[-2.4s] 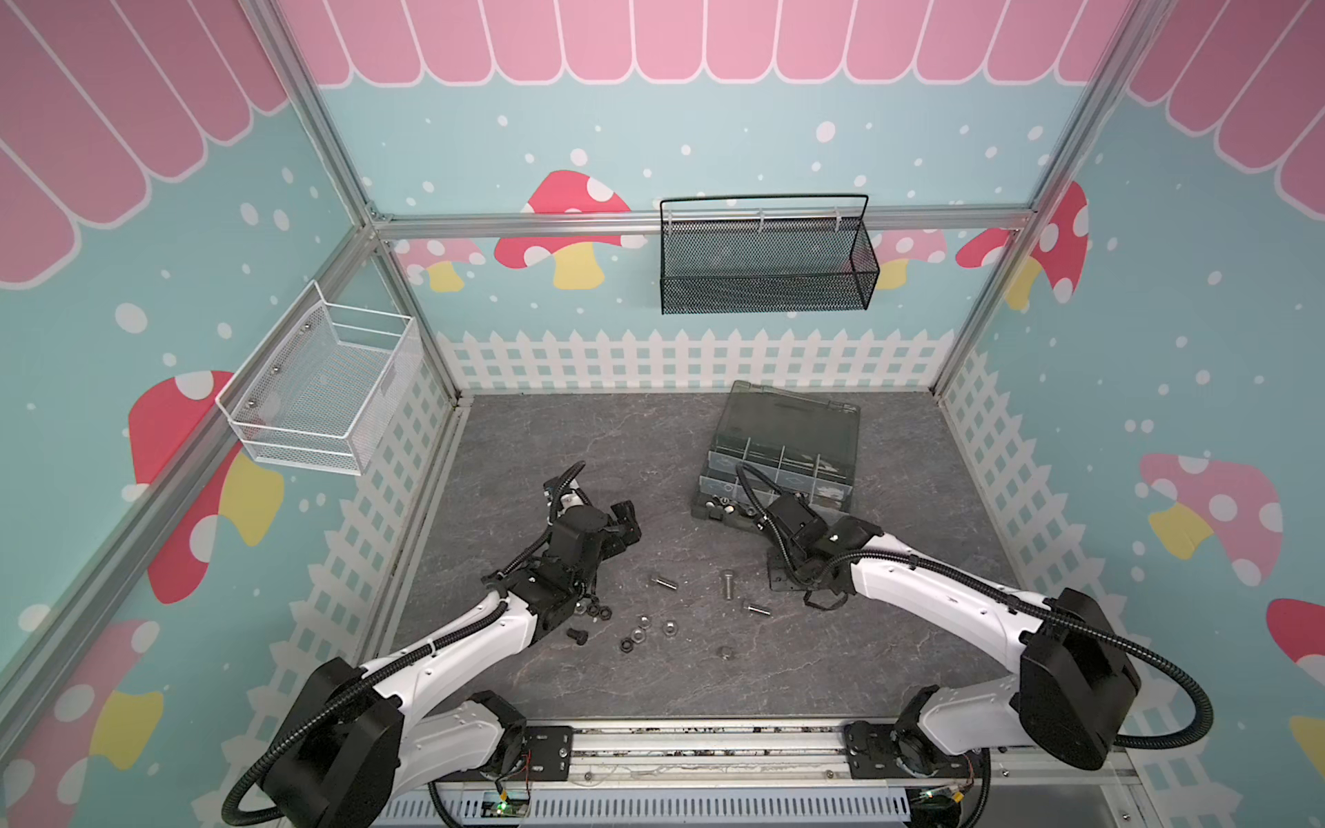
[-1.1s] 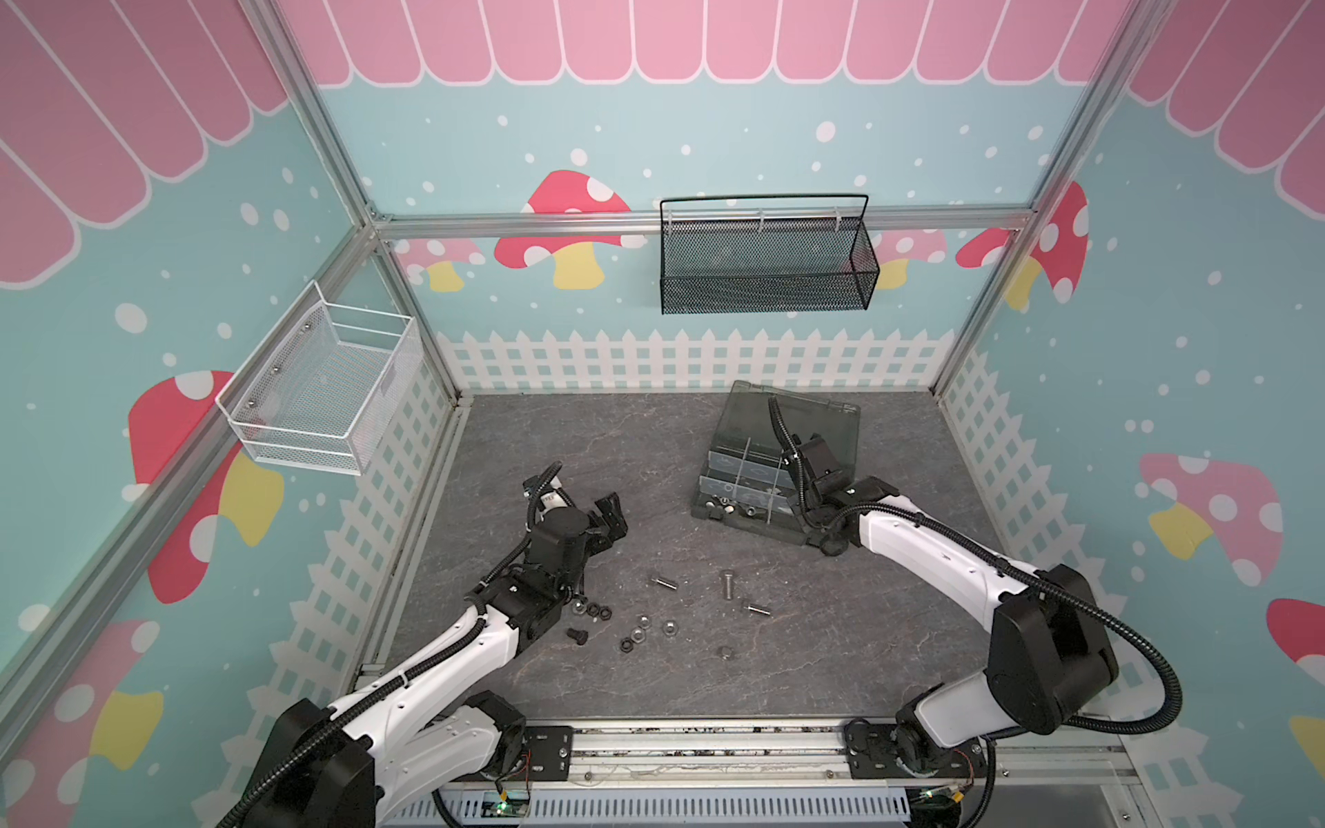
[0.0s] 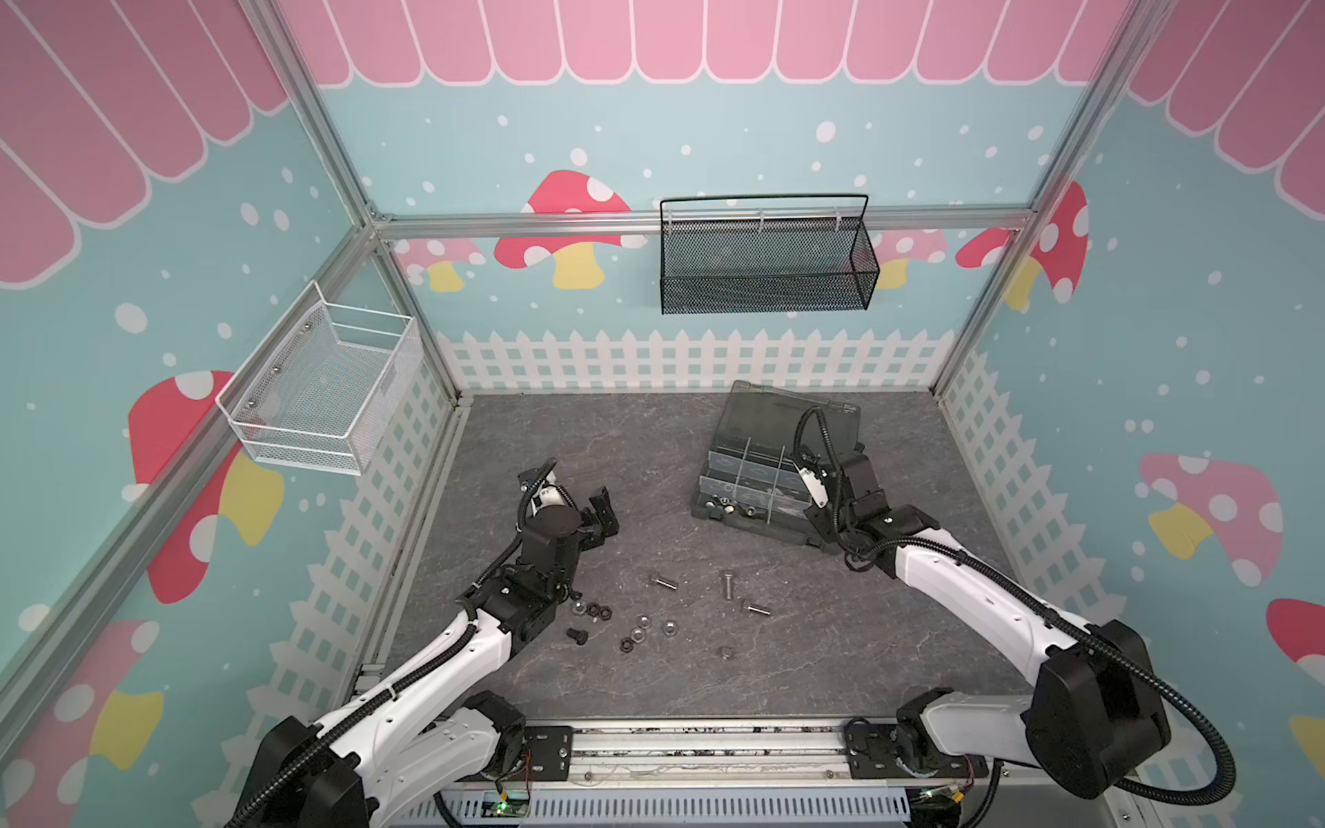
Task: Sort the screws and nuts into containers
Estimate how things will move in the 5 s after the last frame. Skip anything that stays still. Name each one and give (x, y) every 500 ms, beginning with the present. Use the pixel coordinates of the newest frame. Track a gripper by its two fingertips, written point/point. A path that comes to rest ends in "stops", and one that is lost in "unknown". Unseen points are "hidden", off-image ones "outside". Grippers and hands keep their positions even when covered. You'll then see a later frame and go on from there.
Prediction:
left gripper: (557, 495)/(602, 489) (553, 486)/(600, 482) (544, 482)/(592, 478) (539, 484)/(587, 478) (533, 485)/(582, 478) (528, 486)/(578, 478) (523, 495)/(570, 487) (515, 505)/(559, 495) stops
right gripper: (809, 536)/(816, 526) (805, 534)/(812, 524) (795, 524)/(803, 513) (785, 531)/(794, 518) (776, 538)/(785, 523) (766, 544)/(776, 528) (725, 584)/(737, 564) (717, 595)/(731, 578) (718, 589)/(730, 580) (713, 575)/(724, 568) (740, 549)/(751, 542)

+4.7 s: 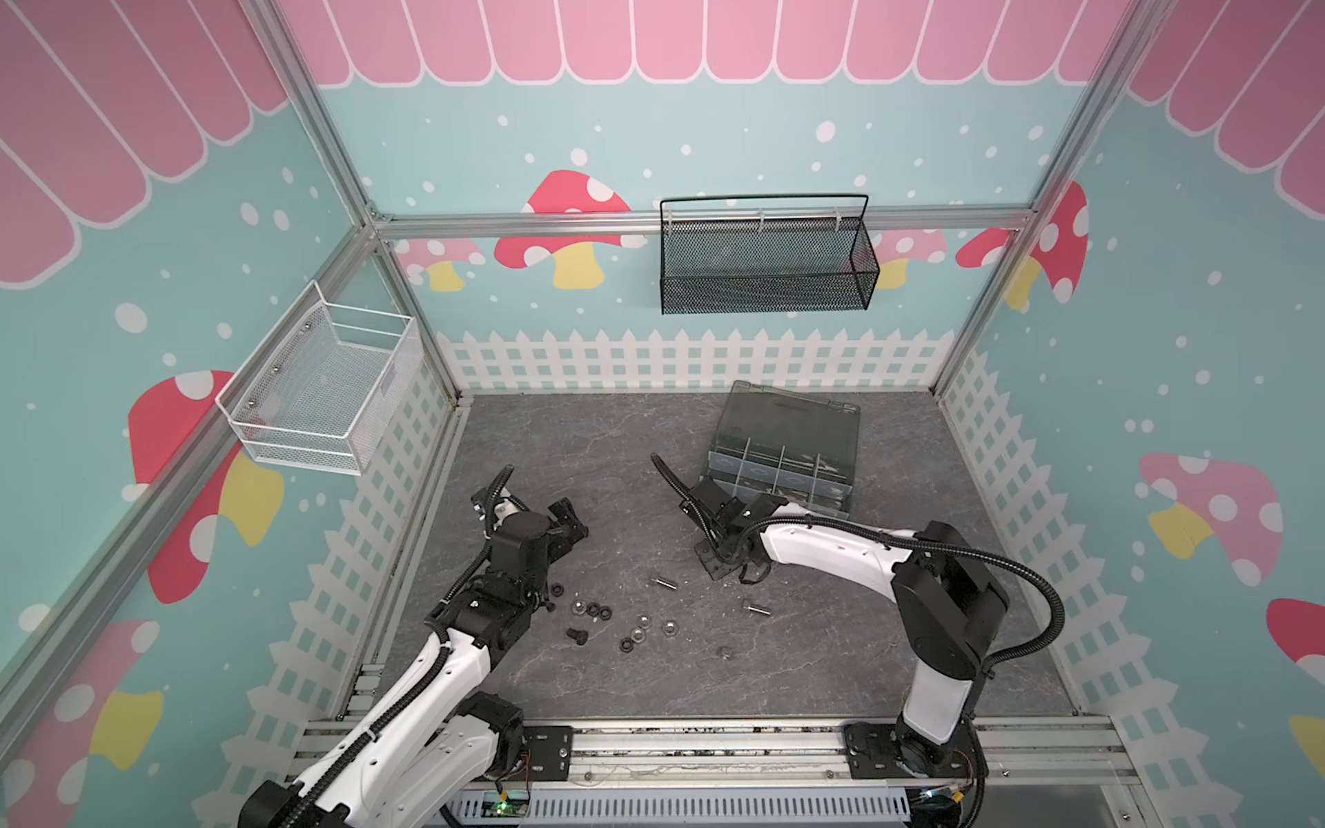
left gripper: (522, 503)/(565, 499) (524, 503)/(570, 499) (527, 503)/(571, 501) (529, 501)/(573, 499) (531, 498)/(575, 497) (536, 497)/(579, 496) (540, 496)/(583, 495) stops
right gripper: (710, 567)/(720, 561) (756, 538)/(767, 532) (777, 523)/(787, 518) (776, 515)/(787, 511) (770, 524)/(781, 518) (764, 561)/(770, 549) (757, 599)/(758, 580) (751, 623)/(750, 600) (746, 629)/(746, 606) (743, 630)/(746, 609) (750, 614)/(754, 600)

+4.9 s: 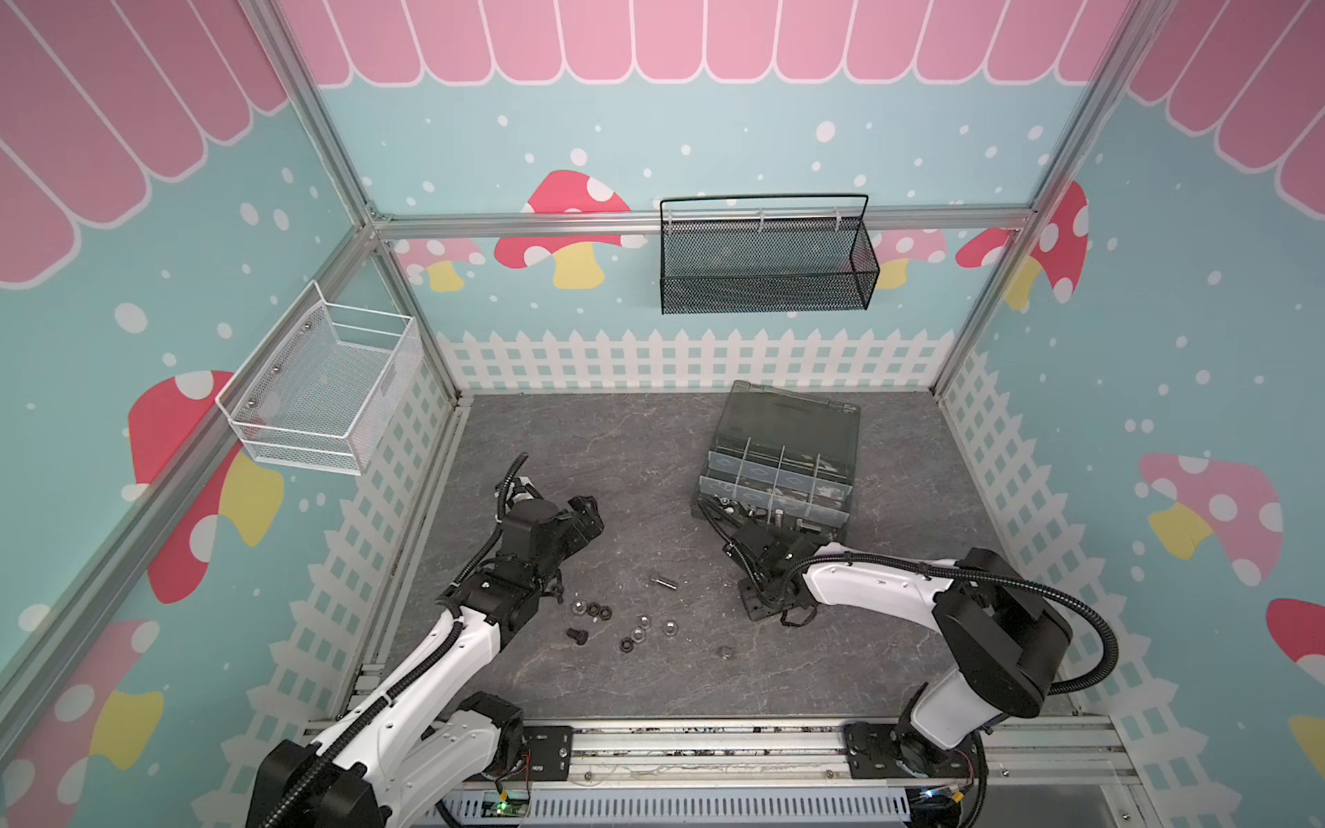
left gripper: (549, 497)/(592, 497) (549, 497)/(590, 497) (542, 497)/(584, 497) (542, 497)/(584, 497) (542, 497)/(584, 497) (542, 497)/(584, 497) (542, 497)/(584, 497) (541, 497)/(583, 497) (539, 498)/(581, 498) (534, 503)/(575, 503) (527, 510)/(567, 512)
right gripper: (752, 615)/(756, 600) (745, 611)/(749, 600) (753, 590)/(758, 579) (782, 556)/(786, 546) (797, 532)/(801, 522) (792, 525)/(797, 514) (790, 524)/(797, 511) (771, 529)/(778, 513) (738, 538)/(743, 521) (703, 562)/(707, 543) (669, 590)/(675, 572)

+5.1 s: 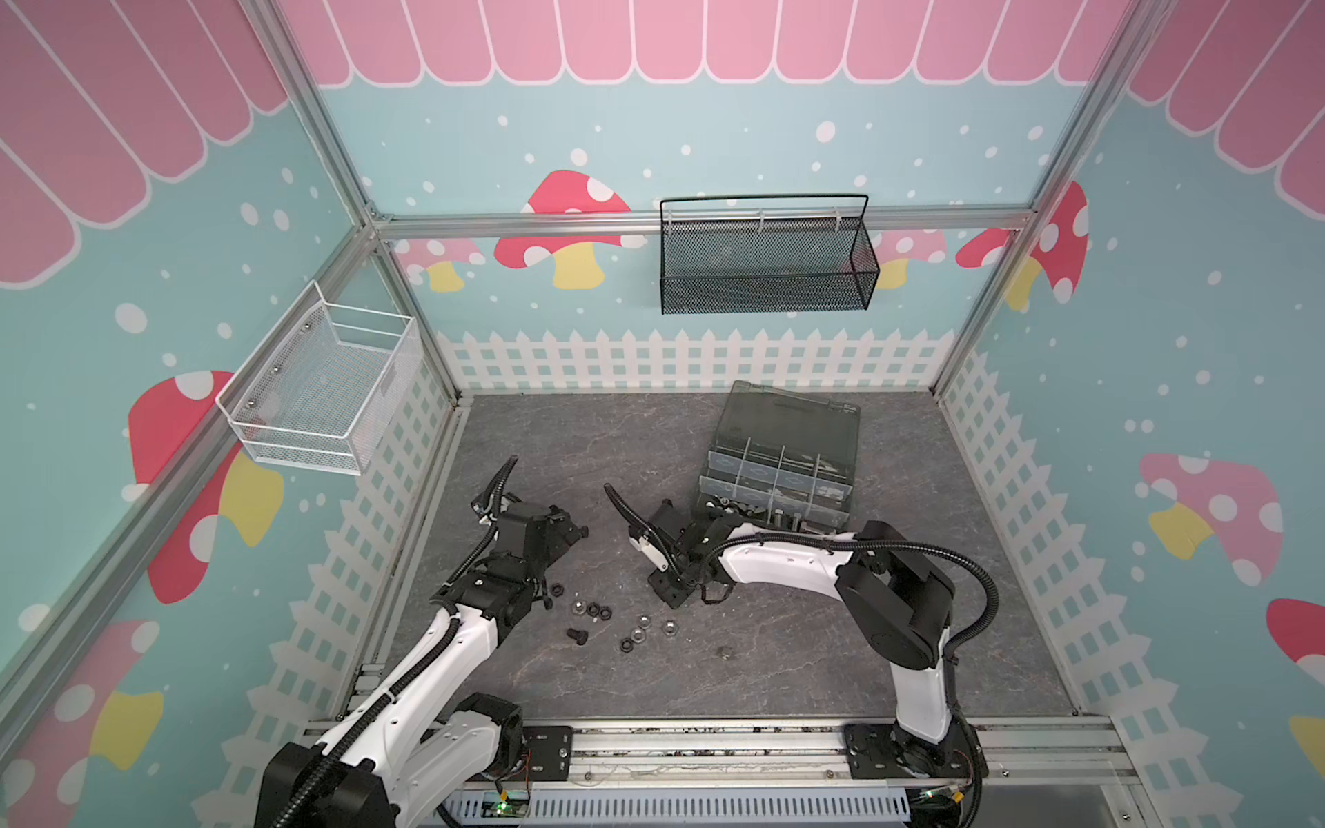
right gripper: (662, 596)/(669, 578) (658, 590)/(665, 578) (662, 586)/(669, 575) (723, 557)/(729, 546) (781, 545)/(787, 535) (796, 532)/(802, 522) (790, 517)/(796, 506) (786, 516)/(793, 503) (781, 514)/(789, 499) (764, 531)/(771, 514) (741, 610)/(743, 591)

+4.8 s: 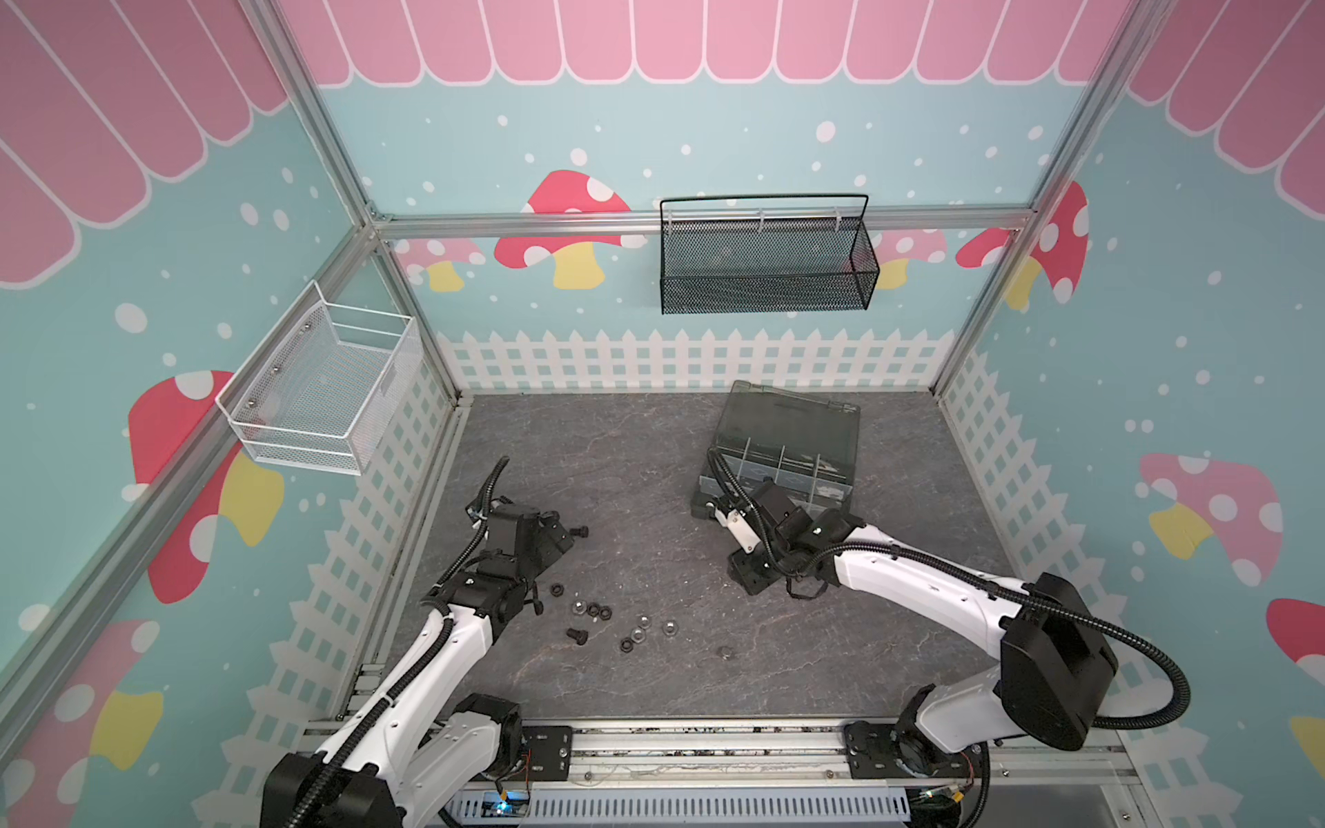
right gripper: (743, 588)/(745, 569) (737, 654)/(737, 633) (728, 664)/(733, 646) (722, 660)/(728, 647) (726, 640)/(732, 630) (770, 573)/(776, 563) (811, 529)/(816, 518) (831, 509)/(835, 499) (826, 503)/(832, 493) (821, 496)/(827, 482) (771, 532)/(777, 515)

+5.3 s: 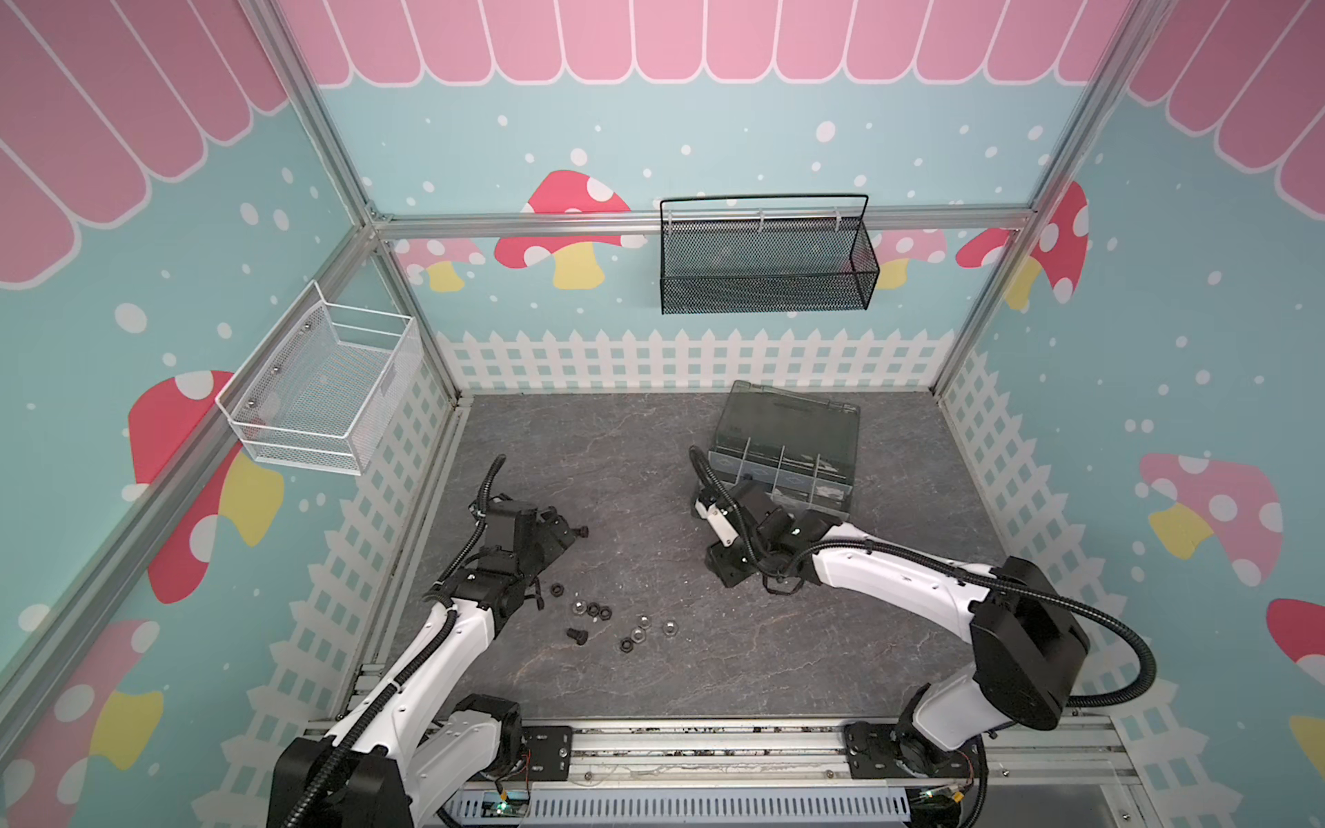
right gripper: (718, 578)/(723, 559) (679, 640)/(683, 623) (667, 640)/(674, 624) (663, 635)/(671, 619) (666, 630)/(672, 620) (674, 626)/(680, 615) (727, 581)/(734, 571) (798, 521)/(804, 511) (824, 506)/(830, 496) stops

